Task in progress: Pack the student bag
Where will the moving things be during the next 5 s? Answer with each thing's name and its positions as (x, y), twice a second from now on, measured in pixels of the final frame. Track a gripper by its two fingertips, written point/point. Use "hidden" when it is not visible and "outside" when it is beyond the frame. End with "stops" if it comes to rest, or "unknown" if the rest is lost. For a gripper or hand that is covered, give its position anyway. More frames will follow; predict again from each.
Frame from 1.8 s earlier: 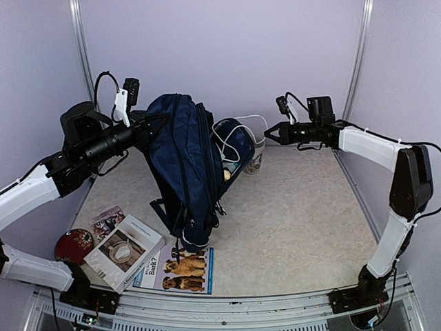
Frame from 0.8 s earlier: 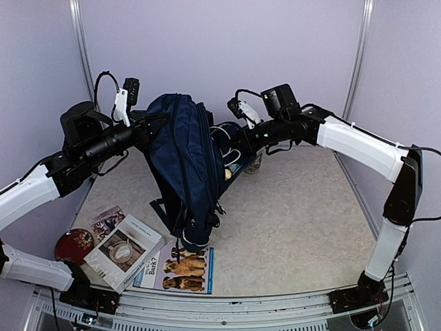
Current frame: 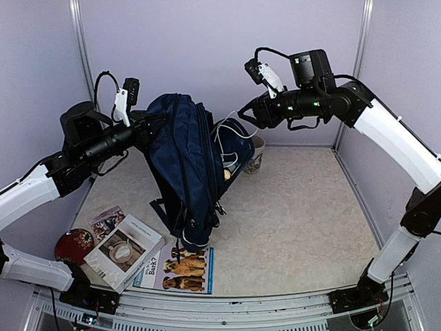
white charger with cable: (229, 139) (229, 139) (230, 138) (229, 138) (220, 146) (223, 151) (228, 146) (228, 146) (228, 146) (228, 146) (224, 148)
robot's right gripper: (239, 115)/(250, 108) (242, 111)/(252, 104) (248, 118)/(256, 113) (249, 120)/(249, 120) (219, 142)/(219, 142) (222, 154)/(225, 153) (230, 124)/(245, 115) (251, 117)/(261, 112) (249, 125)/(256, 121) (245, 126)/(248, 124) (239, 134)/(239, 134)

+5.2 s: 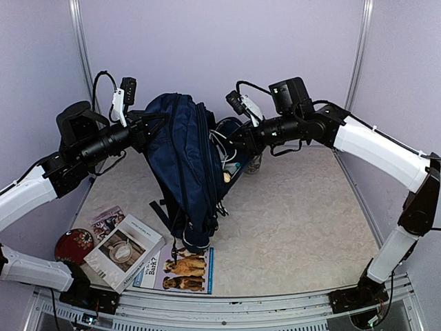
navy blue backpack: (193, 166) (194, 167) (195, 167) (194, 166) (194, 166) (196, 164) (203, 148) (207, 155) (212, 169) (212, 194) (213, 210)
white charger with cable: (223, 149) (226, 151) (230, 147) (229, 146) (230, 146) (230, 144) (230, 125) (226, 133) (230, 146) (227, 173) (227, 192)
robot's left gripper: (165, 114)/(167, 115) (165, 115)/(167, 116) (165, 115)/(167, 116) (164, 115)/(166, 116) (164, 115)/(166, 116) (164, 115)/(166, 116) (172, 125)/(174, 126) (170, 150)/(179, 175) (124, 120)/(135, 151) (183, 127)/(196, 140) (209, 152)/(212, 157)
robot's right gripper: (226, 143)/(226, 143) (223, 155)/(225, 155) (225, 138)/(238, 130) (244, 115)/(257, 109) (249, 123)/(258, 121) (242, 137)/(242, 136) (242, 99)/(243, 99) (233, 108)/(234, 108) (233, 112)/(233, 111) (222, 140)/(222, 139) (222, 151)/(222, 150)

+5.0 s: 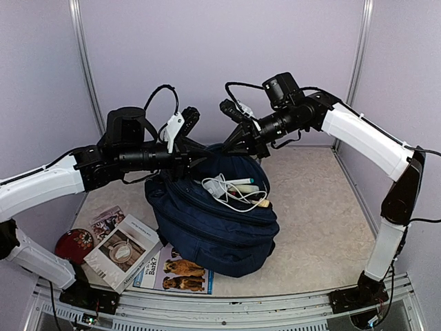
navy blue backpack: (214, 210) (211, 220) (207, 229) (210, 231) stops
white charger with cable: (227, 192) (221, 205) (214, 218) (215, 222) (217, 227) (218, 230) (219, 231) (217, 230) (216, 230) (213, 226) (210, 226)
robot's left gripper: (210, 153)/(212, 156) (198, 170)/(199, 171) (190, 181)/(191, 182) (193, 202)/(194, 203) (198, 204)/(199, 205) (199, 205)/(200, 206) (199, 205)/(200, 206) (198, 205)/(199, 206) stops
robot's right gripper: (223, 151)/(223, 150) (231, 160)/(233, 145) (254, 193)/(261, 188) (258, 236)/(264, 232) (255, 241)/(261, 236) (248, 244)/(248, 244) (238, 239)/(240, 237) (223, 263)/(226, 252) (224, 256)/(225, 256) (218, 233)/(218, 232) (210, 228)/(210, 228)

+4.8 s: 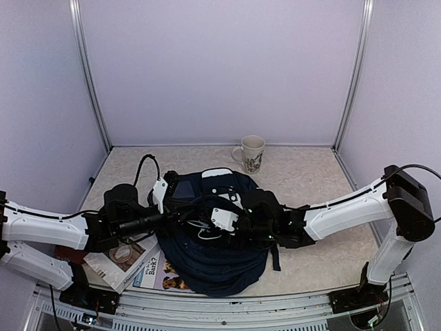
navy blue backpack: (212, 231) (212, 230) (212, 230) (212, 230) (211, 228) (210, 222) (209, 217) (208, 213) (208, 213) (207, 213) (203, 211)
white charger with cable: (210, 226) (209, 227) (213, 228) (213, 228) (211, 225) (210, 220) (212, 216) (215, 214) (215, 215) (214, 215) (210, 214)
robot's left gripper: (195, 206)/(196, 207) (195, 206)/(196, 207) (197, 208)/(198, 208) (197, 208)/(198, 209) (197, 209)/(198, 210) (197, 211)/(198, 212) (203, 208)/(204, 208) (205, 209)/(206, 210) (205, 209)/(206, 210) (203, 209)/(204, 210) (201, 210)/(202, 211)
robot's right gripper: (210, 228)/(210, 228) (212, 236)/(216, 223) (216, 235)/(221, 218) (226, 250)/(229, 243) (223, 232)/(223, 231) (220, 218)/(220, 218) (221, 207)/(222, 206) (224, 207)/(229, 200) (231, 218)/(236, 210) (223, 216)/(227, 212) (218, 204)/(220, 203)

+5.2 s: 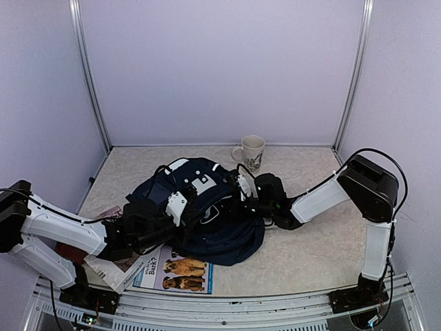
navy blue backpack: (201, 210) (201, 210) (201, 210) (201, 210) (215, 204) (222, 204) (227, 204) (232, 204) (233, 205) (235, 207) (237, 207)
robot's left gripper: (203, 213)/(204, 215) (210, 224)/(211, 225) (205, 210)/(220, 232) (164, 182)/(184, 186) (171, 191)/(190, 198) (151, 191)/(172, 188) (168, 207)/(185, 205) (166, 206)/(184, 202) (174, 208)/(183, 205) (183, 208)/(184, 208) (185, 209)/(186, 209)
robot's right gripper: (219, 204)/(221, 203) (238, 209)/(242, 208) (248, 216)/(259, 213) (250, 229)/(261, 229) (275, 207)/(279, 207) (282, 190)/(295, 190) (278, 211)/(292, 211) (289, 190)/(302, 190) (258, 223)/(266, 223) (261, 228)/(270, 229) (259, 226)/(269, 228)

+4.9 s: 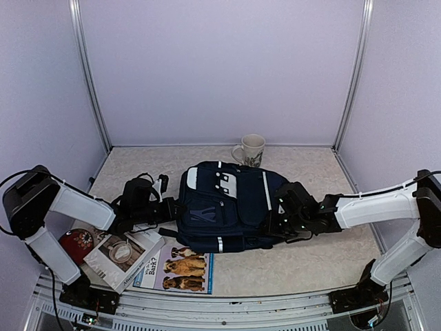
navy blue backpack: (237, 208) (236, 207) (236, 207) (236, 207) (235, 207) (232, 206) (229, 206) (228, 206) (227, 206) (228, 209) (231, 212)
robot's left gripper: (185, 209)/(186, 209) (185, 209)/(185, 209) (184, 209)/(185, 209) (184, 209)/(185, 208) (178, 206)/(178, 206) (152, 199)/(168, 196) (221, 183)/(236, 200) (257, 216)/(260, 232) (257, 219)/(258, 221) (250, 219)/(250, 221) (249, 230)/(249, 231)
robot's right gripper: (261, 225)/(270, 227) (253, 222)/(267, 224) (263, 224)/(271, 224) (269, 224)/(273, 224) (275, 224)/(275, 224) (278, 219)/(278, 219) (272, 220)/(273, 220) (270, 220)/(270, 219) (271, 219)/(272, 219) (278, 205)/(278, 205) (281, 193)/(282, 193)

